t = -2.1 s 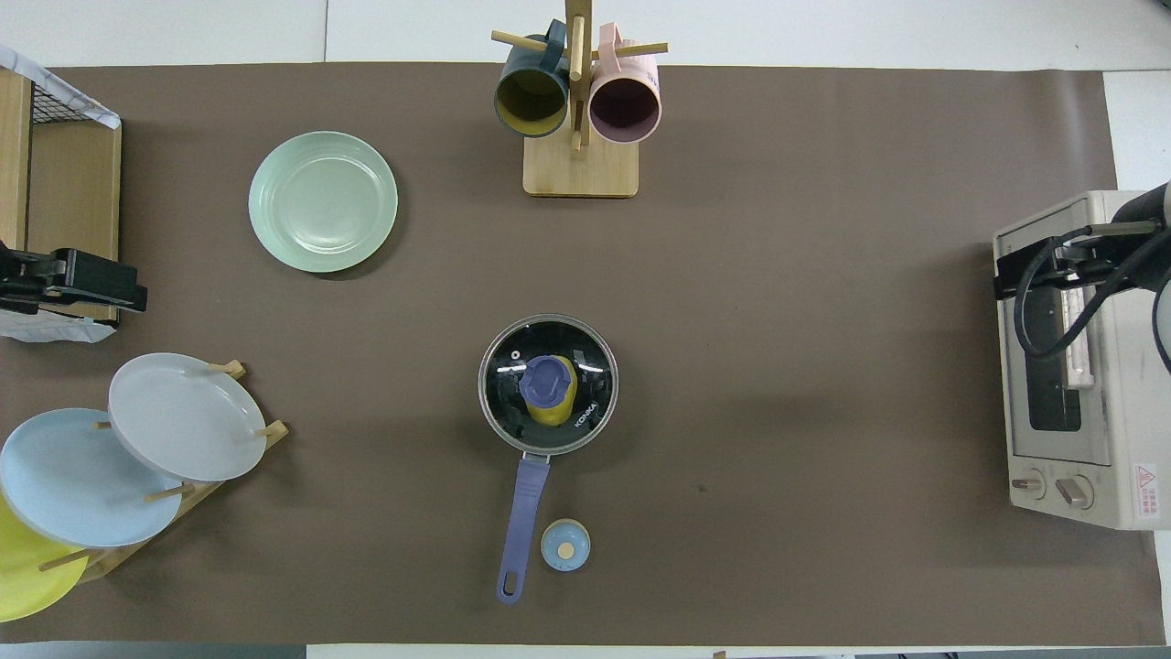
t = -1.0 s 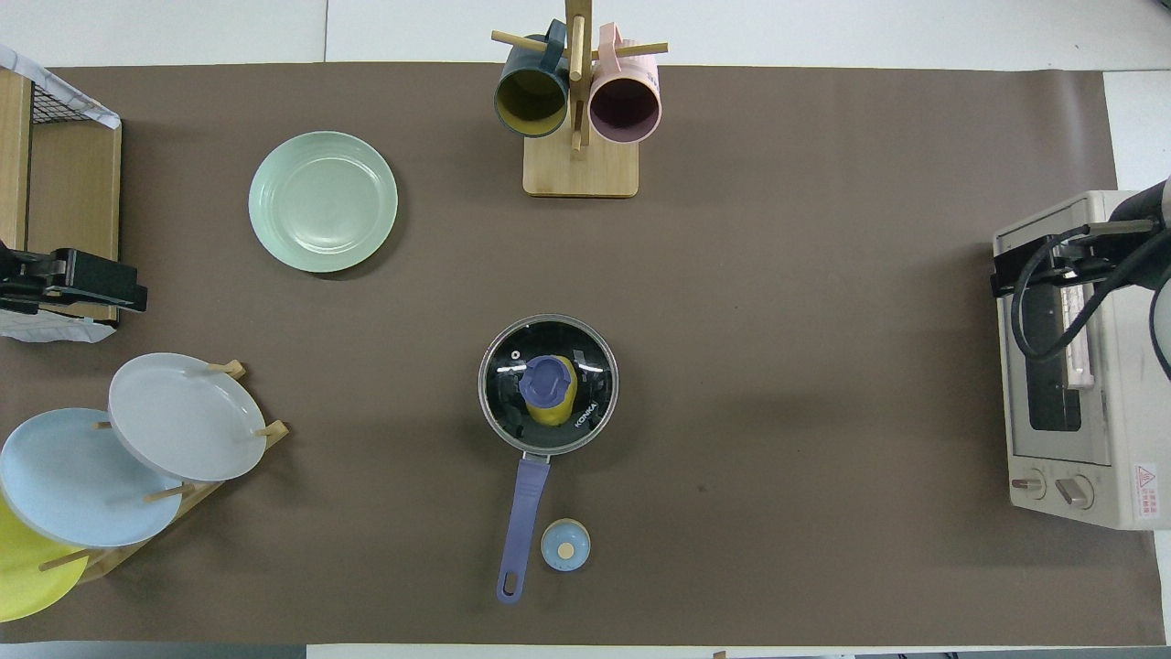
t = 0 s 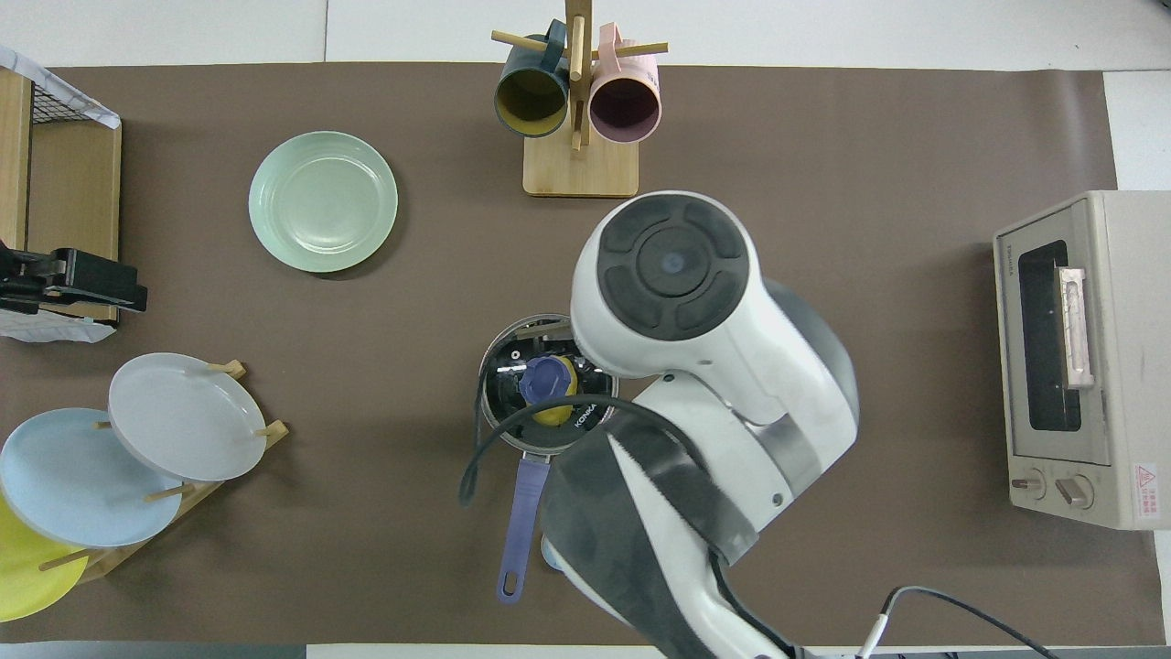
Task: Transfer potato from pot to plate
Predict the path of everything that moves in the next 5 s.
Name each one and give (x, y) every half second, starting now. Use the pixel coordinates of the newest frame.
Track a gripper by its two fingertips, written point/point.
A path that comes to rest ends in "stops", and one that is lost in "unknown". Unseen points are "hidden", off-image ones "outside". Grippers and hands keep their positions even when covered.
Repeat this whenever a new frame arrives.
glass lid with blue knob: (547, 383) (547, 383) (547, 383) (547, 381) (547, 379) (591, 352) (702, 306) (799, 315) (841, 344) (839, 355) (837, 356)
robot's left gripper: (132, 296)/(30, 300) (132, 296)/(30, 300) (132, 296)/(30, 300) (132, 296)/(30, 300) (132, 296)/(30, 300) (132, 296)/(30, 300) (132, 296)/(30, 300) (134, 296)/(31, 300) (230, 292)/(129, 288) (473, 354)/(386, 356) (567, 368)/(497, 370)
robot's right gripper: (631, 345)/(547, 354) (593, 359)/(516, 374) (577, 377)/(505, 396) (571, 377)/(512, 392) (569, 374)/(521, 387) (599, 339)/(548, 351) (763, 280)/(713, 298) (870, 304)/(825, 323) (871, 330)/(828, 348) (870, 339)/(827, 357) (873, 343)/(829, 361)

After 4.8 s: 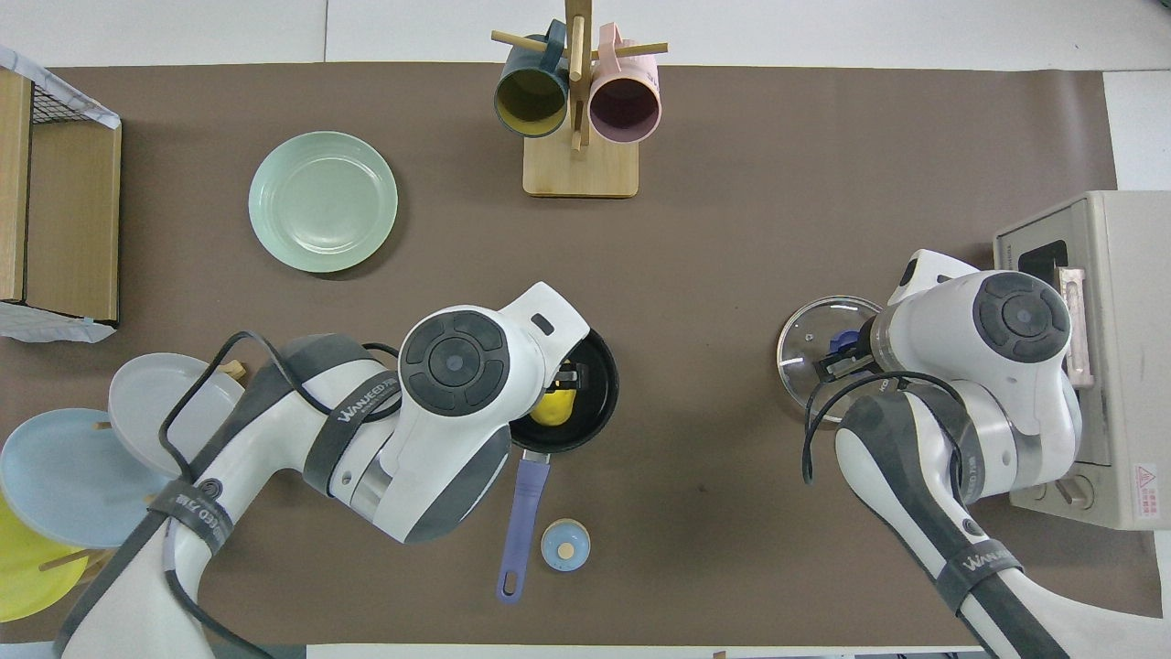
yellow potato: (551, 390) (551, 390) (551, 390) (551, 390) (545, 391) (530, 380) (435, 334) (358, 283) (282, 189) (296, 183) (314, 189)
robot's left gripper: (559, 374)/(486, 375) (576, 370)/(509, 371) (575, 368)/(509, 370) (574, 365)/(513, 368) (562, 364)/(523, 366) (556, 357)/(516, 359) (474, 303)/(425, 312) (299, 202)/(251, 210) (292, 149)/(253, 156) (325, 161)/(288, 166) (330, 166)/(282, 170)
robot's right gripper: (870, 343)/(827, 361) (886, 336)/(824, 362) (930, 291)/(855, 316) (1019, 269)/(925, 290) (1026, 270)/(931, 285) (1026, 267)/(930, 283) (1027, 267)/(930, 281) (1032, 276)/(934, 291) (1057, 278)/(957, 289) (1060, 268)/(960, 278) (1063, 269)/(962, 278)

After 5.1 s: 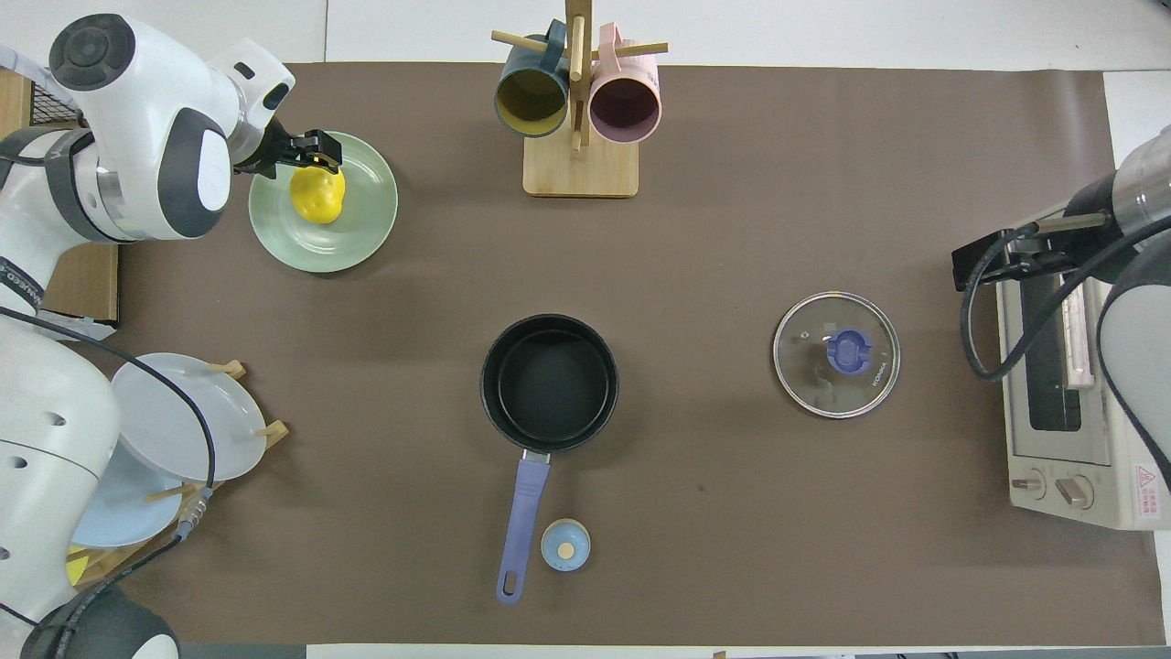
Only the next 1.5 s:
robot's left gripper: (330, 163)/(274, 168) (224, 142)/(144, 154) (113, 225)/(14, 239) (135, 340)/(38, 349)

